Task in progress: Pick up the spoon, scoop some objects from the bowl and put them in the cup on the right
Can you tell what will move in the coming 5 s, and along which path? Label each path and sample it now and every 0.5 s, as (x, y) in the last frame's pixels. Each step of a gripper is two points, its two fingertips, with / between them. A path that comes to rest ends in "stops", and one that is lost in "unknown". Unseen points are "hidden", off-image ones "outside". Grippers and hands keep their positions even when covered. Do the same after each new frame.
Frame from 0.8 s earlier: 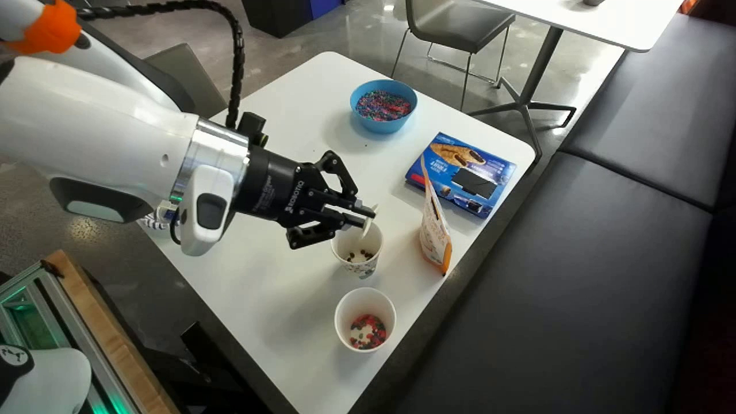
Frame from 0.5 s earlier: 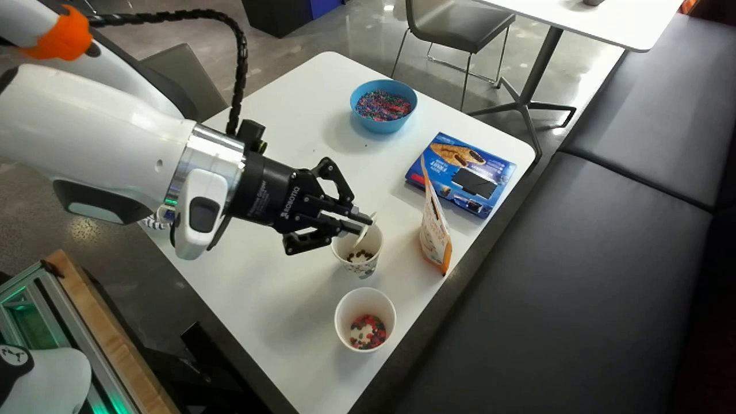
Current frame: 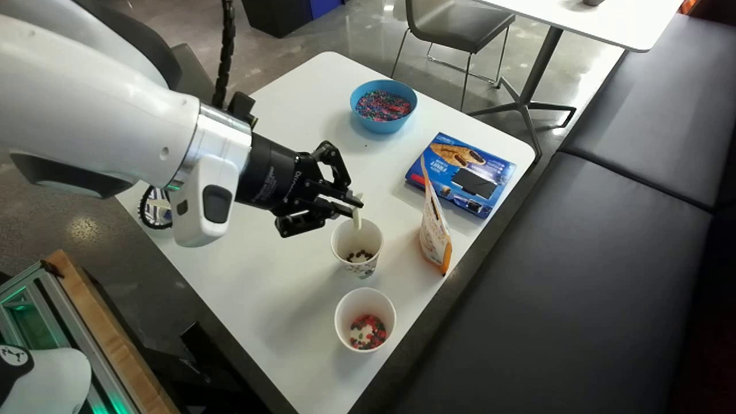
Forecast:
cream plastic spoon: (357, 214) (304, 192) (248, 170) (217, 155) (199, 154) (176, 161) (164, 174) (170, 179) (178, 184) (183, 190) (179, 190)
gripper: (354, 214)/(359, 206) (311, 187)/(315, 180) (247, 176)/(250, 169) (208, 160)/(210, 152) (201, 158)/(204, 151) (159, 166)/(162, 159) (143, 176)/(146, 171) (156, 179)/(160, 173) (165, 184)/(169, 179) (166, 190)/(172, 182) (162, 195)/(178, 167)

